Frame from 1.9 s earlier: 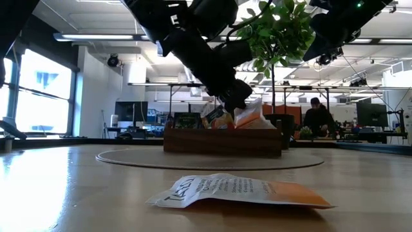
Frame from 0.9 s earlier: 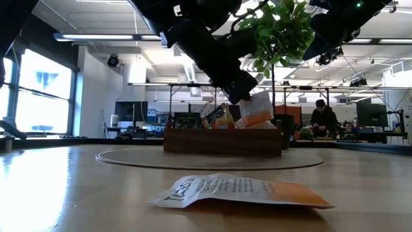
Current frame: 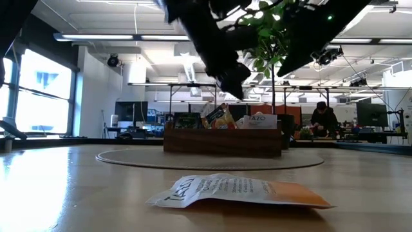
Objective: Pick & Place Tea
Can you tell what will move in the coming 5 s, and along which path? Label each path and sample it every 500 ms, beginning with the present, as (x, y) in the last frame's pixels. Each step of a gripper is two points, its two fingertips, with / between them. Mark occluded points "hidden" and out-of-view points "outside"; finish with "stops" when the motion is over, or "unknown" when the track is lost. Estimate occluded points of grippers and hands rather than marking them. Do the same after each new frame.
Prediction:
white and orange Tazo tea packet: (261, 131) (261, 131) (260, 129) (259, 126) (259, 128) (258, 125) (258, 120) (258, 124) (258, 130) (258, 130) hidden
robot's left gripper: (240, 94)/(243, 98) (171, 68)/(170, 72) (128, 67)/(127, 72) (98, 83)/(99, 88) (99, 83)/(100, 88) (101, 82)/(101, 88) (101, 82)/(102, 88) (104, 83)/(105, 88) (104, 82)/(105, 88) (113, 87)/(114, 93) (115, 91)/(116, 96)
robot's right gripper: (278, 76)/(278, 76) (261, 99)/(263, 99) (255, 112)/(258, 113) (258, 115)/(260, 116) (261, 117)/(261, 117) (260, 105)/(260, 105) (261, 100)/(262, 100) (262, 106)/(263, 106) (262, 107)/(266, 108) (240, 54)/(237, 67) (207, 106)/(201, 125)

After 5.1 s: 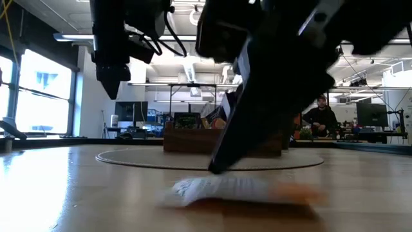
white and orange Tazo tea packet: (241, 191) (239, 197) (214, 200) (229, 124) (252, 108) (252, 111) (256, 126) (256, 126) (258, 127) (260, 128) (262, 129)
robot's left gripper: (114, 93)/(115, 97) (111, 95)/(111, 100) (111, 95)/(111, 99) (110, 96)/(110, 100) (113, 95)/(114, 99) (116, 95)/(116, 99) (116, 94)/(117, 99) (117, 94)/(117, 98) (103, 87)/(103, 92) (109, 83)/(109, 89) (99, 61)/(102, 64)
robot's right gripper: (222, 150)/(214, 161) (226, 178)/(220, 179) (221, 226)/(218, 223) (221, 100)/(221, 100) (259, 62)/(259, 62) (256, 97)/(256, 97) (251, 102)/(254, 102) (240, 86)/(248, 86) (250, 121)/(254, 120) (254, 94)/(258, 92) (272, 24)/(274, 26)

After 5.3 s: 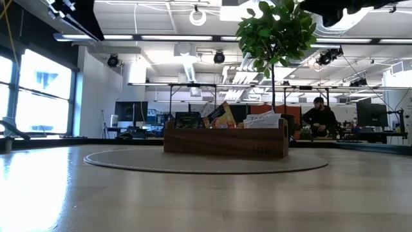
robot's left gripper: (102, 40)/(105, 40) (104, 39)/(105, 35) (114, 26)/(112, 21) (103, 27)/(100, 20) (101, 43)/(97, 36) (99, 31)/(92, 24) (93, 65)/(85, 62) (92, 71)/(84, 68) stops
robot's right gripper: outside/(297, 4) outside outside outside/(340, 1) outside/(342, 7) outside/(351, 0) (357, 11)/(343, 20) (355, 23)/(342, 32) stops

